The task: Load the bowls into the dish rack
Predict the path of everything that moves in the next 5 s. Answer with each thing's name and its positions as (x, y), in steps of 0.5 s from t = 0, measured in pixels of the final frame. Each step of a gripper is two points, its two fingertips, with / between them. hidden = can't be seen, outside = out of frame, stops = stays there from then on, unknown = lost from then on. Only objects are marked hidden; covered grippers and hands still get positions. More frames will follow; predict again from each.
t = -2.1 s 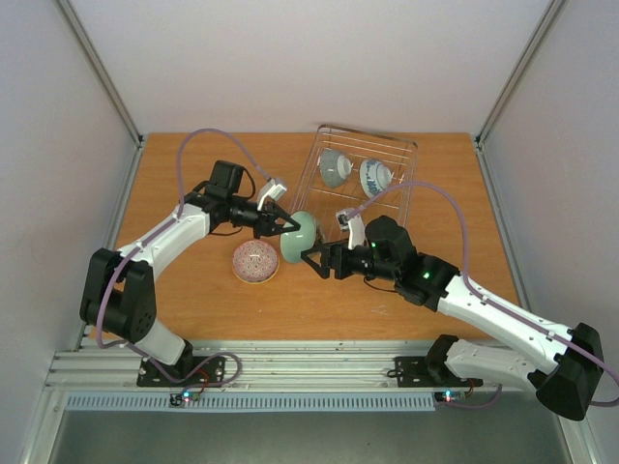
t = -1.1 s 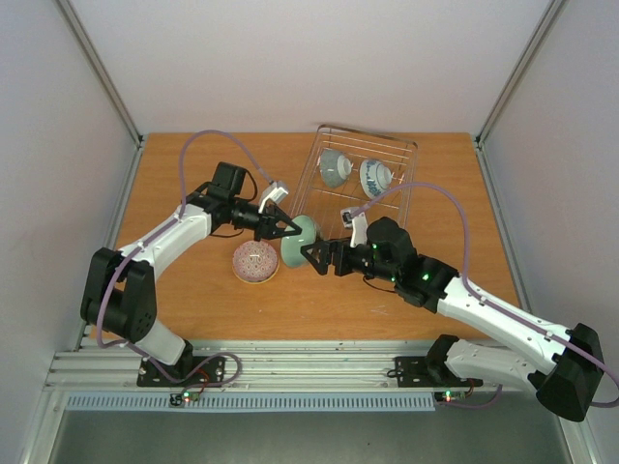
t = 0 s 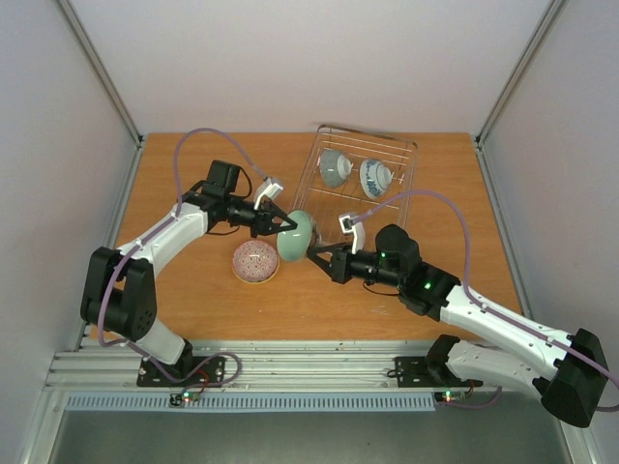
pale green bowl: (297, 236) (302, 241) (301, 241) (300, 240) (300, 240) (302, 241) (300, 240) (298, 239) (295, 244) (304, 243) (332, 220)
robot's right gripper: (309, 249)/(309, 248) (304, 256)/(329, 234) (300, 251)/(325, 232) (298, 248)/(321, 230) (301, 251)/(325, 233) (302, 252)/(326, 234) (299, 252)/(318, 236) (299, 250)/(316, 237) (296, 256)/(312, 241) (306, 255)/(326, 240) (328, 208)/(356, 191)

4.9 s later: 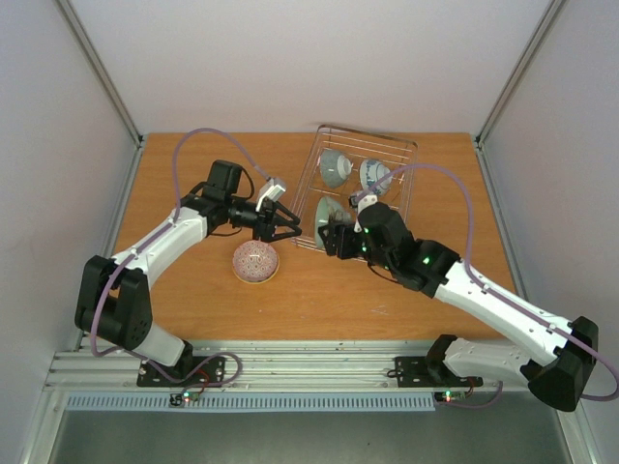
pale green bowl: (332, 220) hidden (371, 217) (380, 229) (381, 231) stops
robot's left gripper: (300, 220)/(301, 231) (293, 213)/(296, 223) (293, 213)/(296, 223) (293, 212)/(295, 223) (293, 212)/(296, 223) (293, 212)/(296, 223) (291, 211)/(295, 222) (264, 222)/(269, 230) (247, 250)/(251, 257) (244, 241)/(248, 249) (241, 236)/(246, 245)
robot's right gripper: (319, 232)/(344, 217) (334, 209)/(357, 189) (359, 218)/(378, 196) (367, 232)/(384, 211) (368, 235)/(384, 215) (357, 240)/(379, 215) (349, 221)/(376, 198) (338, 222)/(362, 205) (326, 232)/(349, 214) (321, 234)/(344, 217) (320, 237)/(342, 218)

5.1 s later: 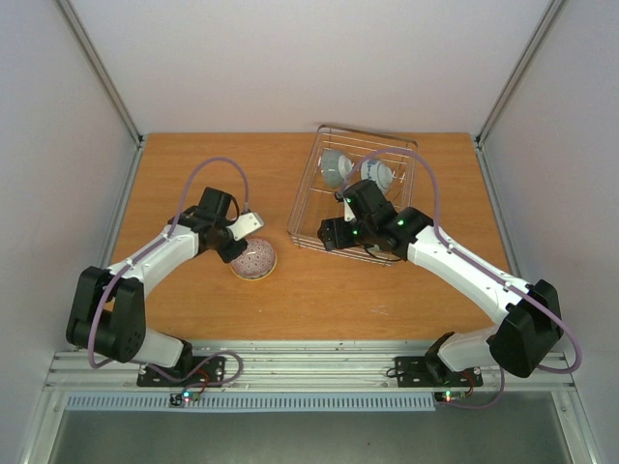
red patterned bowl: (252, 258) (252, 258) (252, 258) (251, 258) (251, 259) (250, 261) (248, 258) (250, 250) (258, 240) stops
robot's left gripper: (241, 238)/(246, 247) (242, 240)/(246, 247) (245, 241)/(245, 241) (241, 238)/(241, 238) (235, 237)/(242, 245) (241, 244)/(241, 244) (240, 245)/(240, 245) (242, 220)/(242, 220) (250, 226)/(250, 226) stops
robot's right gripper: (319, 237)/(342, 219) (318, 239)/(341, 220) (318, 240)/(340, 221) (317, 240)/(339, 222) (316, 241)/(338, 223) (316, 241)/(338, 223) (315, 242)/(337, 224) (299, 238)/(320, 217) (282, 237)/(298, 220) (271, 240)/(284, 225) (266, 245)/(279, 232)

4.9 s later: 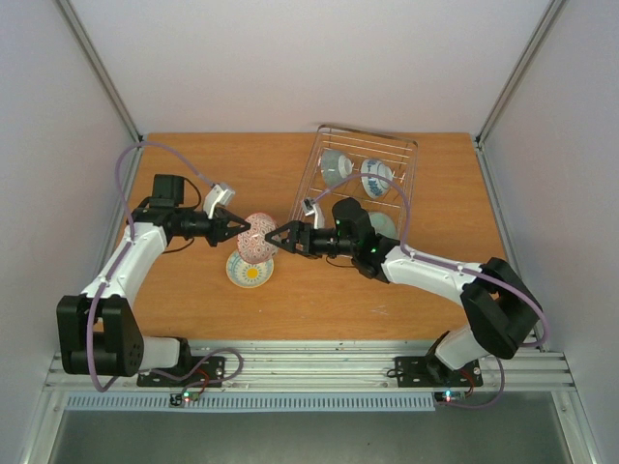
red patterned bowl: (258, 239) (258, 239) (259, 241) (290, 219) (323, 212) (326, 207) (335, 209) (335, 207) (336, 209) stops
robot's left gripper: (249, 223)/(249, 224) (250, 224)/(250, 224) (249, 221)/(253, 227) (243, 217)/(252, 226) (242, 217)/(251, 227) (243, 217)/(251, 227) (243, 218)/(251, 227) (243, 218)/(251, 227) (243, 218)/(251, 227) (243, 219)/(251, 229) (232, 231)/(243, 241)
robot's right gripper: (267, 246)/(281, 232) (266, 241)/(275, 232) (266, 242)/(275, 233) (286, 217)/(306, 203) (315, 214)/(333, 196) (325, 211)/(339, 191) (332, 212)/(345, 192) (334, 209)/(345, 190) (328, 218)/(344, 193) (317, 219)/(338, 192) (319, 215)/(344, 189)

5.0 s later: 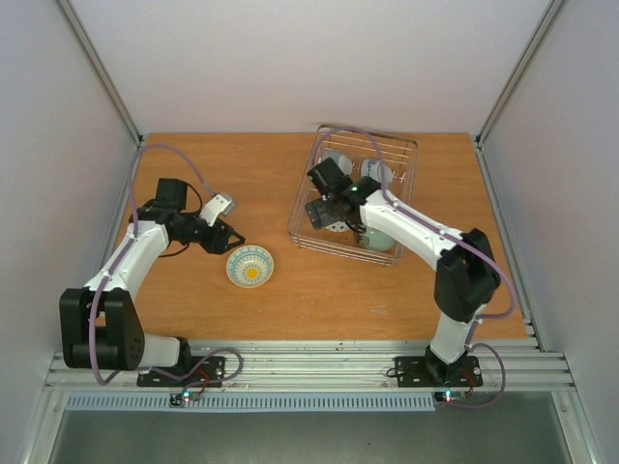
yellow and blue patterned bowl: (250, 267) (250, 267) (250, 267) (253, 271) (251, 245) (246, 243) (245, 242) (245, 242) (245, 243) (245, 242) (260, 240)
robot's left gripper: (234, 229)/(244, 239) (227, 246)/(237, 255) (237, 255)/(240, 258) (243, 255)/(243, 256) (240, 230)/(240, 231) (237, 231)/(237, 231) (236, 232)/(236, 232) (236, 230)/(236, 230) (236, 231)/(236, 231) (236, 228)/(237, 232) (228, 226)/(235, 232)
robot's right gripper: (318, 217)/(342, 191) (309, 208)/(336, 182) (307, 217)/(332, 191) (308, 227)/(332, 203) (292, 241)/(309, 223) (276, 243)/(287, 224) (263, 250)/(272, 231) (257, 256)/(266, 237) (254, 252)/(259, 240) (254, 253)/(258, 241) (266, 246)/(277, 230)

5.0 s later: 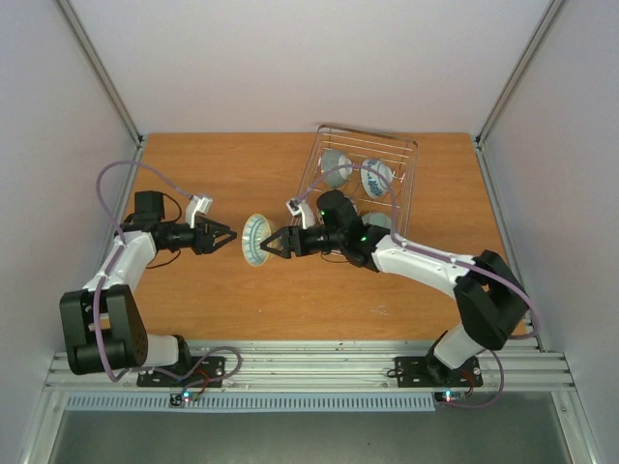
pale green bowl: (377, 234) (377, 234) (377, 234) (377, 234) (377, 234) (377, 234) (378, 246) (378, 246) (382, 251) (385, 254) (389, 257)
red patterned bowl: (338, 213) hidden hidden hidden hidden (348, 210) (357, 211) (357, 211) (357, 216) (358, 219) (360, 223)
yellow and blue patterned bowl: (260, 240) (307, 203) (324, 213) (326, 217) (320, 218) (314, 215) (316, 215) (317, 215) (320, 223) (322, 229) (322, 237)
wire dish rack: (354, 194) (354, 194) (354, 194) (354, 194) (354, 194) (354, 194) (356, 195) (356, 196) (357, 200) (358, 203) (360, 206)
grey patterned bowl: (335, 168) (335, 168) (335, 168) (335, 168) (335, 168) (335, 168) (337, 169) (336, 170) (336, 174) (336, 177) (337, 181)
robot's right gripper: (263, 250)/(273, 235) (298, 218)/(314, 197) (318, 230)/(332, 209) (320, 233)/(333, 212) (318, 229)/(329, 208) (313, 224)/(324, 203) (322, 224)/(332, 202) (323, 226)/(333, 201) (328, 241)/(341, 210) stops

